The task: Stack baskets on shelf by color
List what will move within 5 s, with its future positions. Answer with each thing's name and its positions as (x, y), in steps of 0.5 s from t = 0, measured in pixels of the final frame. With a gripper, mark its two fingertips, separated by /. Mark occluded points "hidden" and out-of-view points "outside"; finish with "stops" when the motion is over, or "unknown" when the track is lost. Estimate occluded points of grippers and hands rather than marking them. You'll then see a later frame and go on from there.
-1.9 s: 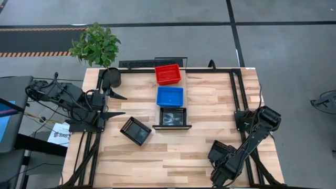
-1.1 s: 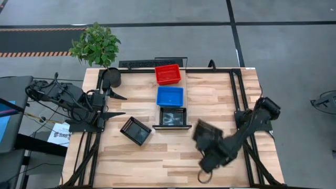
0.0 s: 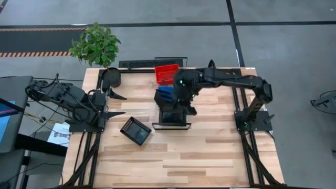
black plastic basket: (170, 101) (174, 107) (175, 107) (176, 107) (177, 107) (177, 107) (176, 111) (175, 112) (174, 114) stops
robot's left gripper: (127, 100)/(126, 112) (127, 100)/(126, 112) (127, 100)/(126, 112) (127, 100)/(126, 112) (127, 100)/(126, 112) (127, 100)/(126, 112) (127, 100)/(126, 112) (127, 100)/(126, 112) (127, 100)/(126, 112) (127, 100)/(126, 112) (126, 122)/(124, 131)
robot's right gripper: (173, 109)/(173, 109) (179, 114)/(179, 114) (180, 115)/(180, 115) (181, 114)/(181, 114) (181, 114)/(180, 113) (181, 114)/(180, 113) (180, 116)/(180, 114) (177, 115)/(177, 114) (177, 116)/(177, 113) (174, 117)/(173, 112) (187, 127)/(186, 122)

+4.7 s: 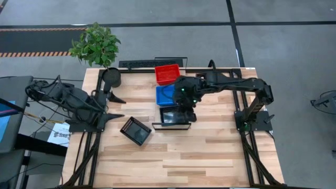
black plastic basket: (136, 131) (136, 136) (137, 142) (138, 146) (145, 149) (152, 151) (156, 153) (156, 153) (156, 152) (156, 151) (158, 144)
robot's left gripper: (127, 103)/(125, 115) (127, 123)/(128, 132) (131, 132)/(133, 138) (153, 151)/(153, 157) (173, 163)/(172, 169) (145, 164)/(143, 172) (128, 161)/(128, 170) (126, 160)/(126, 169) stops
robot's right gripper: (177, 117)/(177, 113) (186, 133)/(185, 128) (186, 145)/(185, 140) (184, 155)/(183, 149) (186, 172)/(185, 166) (176, 171)/(176, 165) (154, 164)/(154, 158) (155, 168)/(154, 159) (156, 166)/(156, 158) (158, 163)/(158, 158) (159, 163)/(159, 163)

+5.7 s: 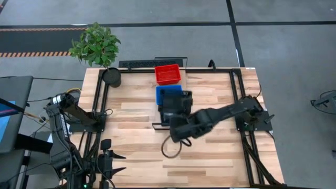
black plastic basket: (176, 102) (175, 106) (174, 111) (173, 114) stops
robot's left gripper: (125, 158)/(126, 167) (124, 158)/(124, 167) (124, 157)/(124, 165) (124, 156)/(124, 165) (124, 156)/(124, 165) (124, 156)/(124, 164) (123, 155)/(124, 163) (123, 155)/(124, 163) (120, 145)/(120, 154) (110, 108)/(111, 116) (114, 107)/(114, 112)
robot's right gripper: (177, 113)/(177, 113) (176, 115)/(176, 115) (178, 117)/(178, 117) (177, 121)/(177, 120) (177, 123)/(177, 119) (178, 122)/(177, 117) (178, 119)/(178, 119) (180, 120)/(180, 120) (184, 113)/(184, 112) (202, 105)/(201, 104) (207, 110)/(207, 109)

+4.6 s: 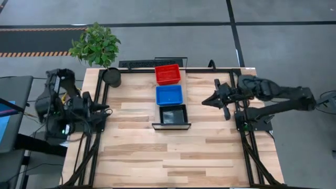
robot's left gripper: (109, 107)/(110, 113) (115, 109)/(115, 114) (120, 121)/(120, 125) (112, 148)/(106, 153) (97, 149)/(89, 153) (106, 149)/(99, 154) (108, 149)/(102, 153) stops
robot's right gripper: (202, 105)/(202, 104) (208, 110)/(208, 109) (210, 109)/(209, 108) (209, 109)/(209, 108) (208, 107)/(208, 106) (207, 110)/(207, 110) stops

